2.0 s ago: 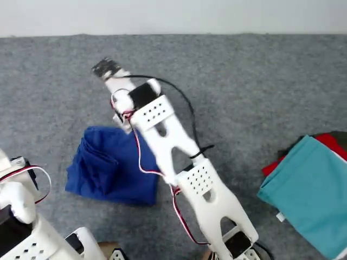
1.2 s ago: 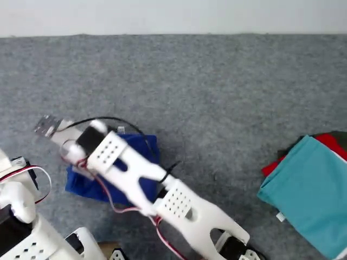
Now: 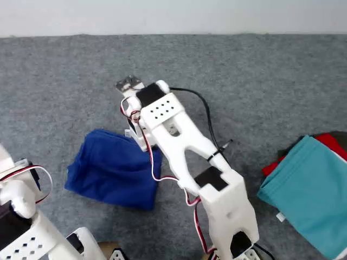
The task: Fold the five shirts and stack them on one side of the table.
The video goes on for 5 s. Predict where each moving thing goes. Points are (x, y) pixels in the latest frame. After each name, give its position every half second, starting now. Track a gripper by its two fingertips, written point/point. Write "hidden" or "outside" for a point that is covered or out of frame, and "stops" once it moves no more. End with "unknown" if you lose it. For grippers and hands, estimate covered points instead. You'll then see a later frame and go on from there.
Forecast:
folded blue shirt: (115, 170) (115, 170) (114, 170) (120, 166) (149, 156) (194, 154) (240, 160) (271, 171) (303, 182) (311, 188) (312, 188)
right gripper: (147, 151)/(164, 142) (144, 162)/(156, 153) (142, 171)/(149, 164) (148, 160)/(153, 157) (177, 146)/(182, 144) (223, 144)/(228, 143) (270, 152)/(276, 153) (307, 167)/(311, 169) (343, 181)/(346, 185) outside outside

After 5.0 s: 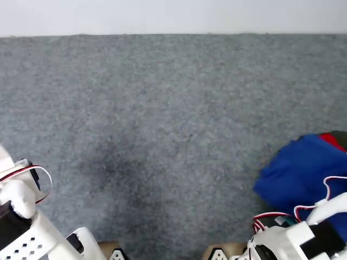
left gripper: (25, 167)/(30, 164) (25, 167)/(30, 164) (25, 167)/(30, 164) (29, 167)/(36, 163) (34, 167)/(41, 163) (74, 169)/(82, 168) (90, 178)/(99, 178) (90, 178)/(98, 178) (91, 179)/(99, 180) (76, 165)/(85, 165) (82, 168)/(91, 168)
right gripper: outside outside (300, 172)/(312, 179) (286, 162)/(297, 165) (271, 152)/(282, 152) (230, 156)/(239, 152) (235, 173)/(242, 169) (252, 185)/(259, 180) (265, 192)/(273, 187) stops

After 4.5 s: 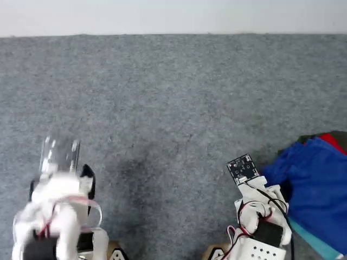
left gripper: (76, 165)/(85, 165) (82, 168)/(91, 168) (88, 170)/(96, 171) (93, 173)/(101, 174) (95, 176)/(103, 177) stops

